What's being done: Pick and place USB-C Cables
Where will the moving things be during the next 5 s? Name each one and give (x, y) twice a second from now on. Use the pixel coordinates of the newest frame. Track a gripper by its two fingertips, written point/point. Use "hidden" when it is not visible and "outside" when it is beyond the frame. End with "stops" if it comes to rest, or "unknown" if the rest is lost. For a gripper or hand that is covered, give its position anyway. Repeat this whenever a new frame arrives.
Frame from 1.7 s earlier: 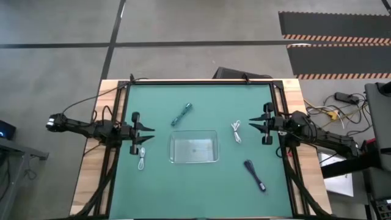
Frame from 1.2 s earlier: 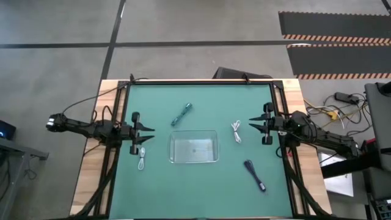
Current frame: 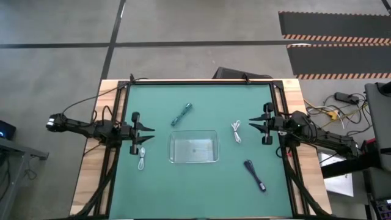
left gripper: (155, 130)/(155, 136) (155, 130)/(155, 136) (153, 128)/(153, 134) (152, 127)/(152, 133) (152, 126)/(152, 133) (151, 126)/(151, 132) (150, 125)/(150, 131) (149, 124)/(149, 130) (147, 122)/(146, 128) (153, 120)/(152, 123) (158, 122)/(157, 123)
right gripper: (249, 119)/(249, 123) (250, 109)/(249, 113) (250, 109)/(250, 112) (251, 108)/(250, 112) (252, 108)/(250, 112) stops

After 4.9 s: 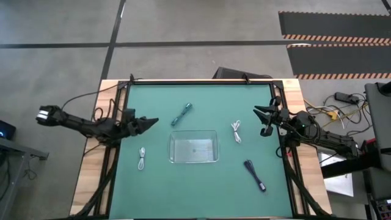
white coiled USB-C cable: (142, 159) (142, 159) (142, 159) (142, 159) (142, 159) (141, 158) (141, 158) (139, 157) (139, 155) (149, 155) (166, 153)
left gripper: (159, 119)/(158, 120) (154, 135)/(151, 136) (148, 150)/(142, 150) (146, 154)/(138, 154) (146, 156)/(137, 155) (143, 157)/(137, 156) (142, 157)/(139, 156) (141, 156)/(138, 155) (141, 154)/(138, 153) (151, 154)/(149, 153) (166, 152)/(166, 152)

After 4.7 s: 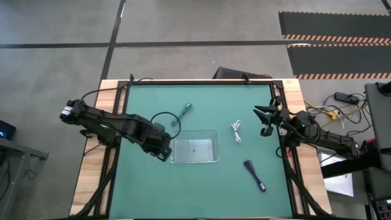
white coiled USB-C cable: (156, 154) (172, 153) hidden hidden hidden hidden hidden hidden hidden hidden (194, 145)
left gripper: (158, 153)/(156, 152) (172, 150)/(173, 152) (186, 148)/(188, 150) (192, 141)/(193, 144) (191, 137)/(192, 140) (191, 139)/(191, 141) (192, 141)/(193, 144) stops

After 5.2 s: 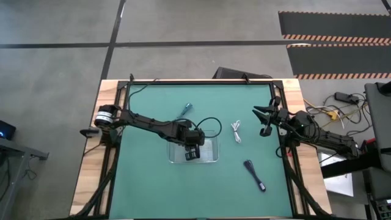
left gripper: (193, 144)/(194, 147) (193, 144)/(194, 147) (193, 144)/(194, 147) (193, 143)/(194, 148) (192, 141)/(194, 149) (200, 138)/(201, 150) (209, 140)/(210, 153) (209, 141)/(209, 153) (203, 137)/(203, 149) (191, 132)/(191, 144) (188, 134)/(188, 146)
right gripper: (254, 106)/(252, 110) (254, 106)/(252, 110) (253, 106)/(252, 110) (253, 106)/(252, 110) (253, 106)/(252, 110) (253, 106)/(252, 110) (255, 114)/(255, 117) (255, 120)/(256, 123) (248, 123)/(249, 127) (246, 135)/(247, 137) (247, 154)/(249, 156)

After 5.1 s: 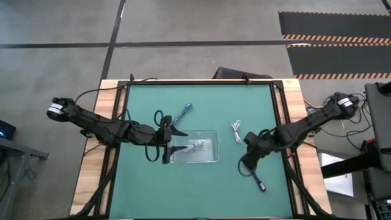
dark purple coiled USB-C cable: (255, 175) (255, 175) (255, 175) (255, 175) (255, 172) (255, 166) (246, 166) (236, 166) (230, 163) (227, 157) (227, 156)
left gripper: (188, 135)/(188, 147) (188, 135)/(188, 147) (188, 135)/(188, 147) (188, 134)/(188, 147) (188, 134)/(188, 147) (188, 134)/(188, 147) (193, 137)/(193, 149) (198, 139)/(197, 151) (205, 142)/(204, 155) (215, 146)/(214, 159) (224, 149)/(222, 163)
right gripper: (247, 158)/(250, 161) (256, 169)/(249, 175) (257, 171)/(250, 176) (257, 173)/(251, 178) (255, 171)/(253, 173) (252, 163)/(250, 166) (243, 163)/(242, 167) (234, 164)/(235, 167) (227, 162)/(228, 165) (223, 157)/(224, 159) (223, 156)/(224, 159)

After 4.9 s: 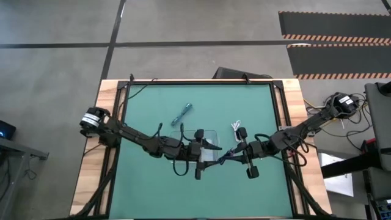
dark purple coiled USB-C cable: (227, 156) (227, 156) (227, 156) (226, 156) (218, 153) (209, 151) (201, 149) (194, 149) (192, 146) (192, 145) (195, 147)
left gripper: (222, 149)/(221, 162) (231, 152)/(229, 165) (230, 155)/(230, 163) (230, 157)/(230, 159) (219, 154)/(219, 157) (208, 151)/(209, 154) (197, 149)/(198, 152) (191, 148)/(193, 151) stops
right gripper: (223, 156)/(224, 159) (223, 156)/(224, 159) (223, 156)/(224, 159) (223, 153)/(224, 161) (229, 149)/(231, 157) (235, 145)/(237, 154) (241, 141)/(244, 151) stops

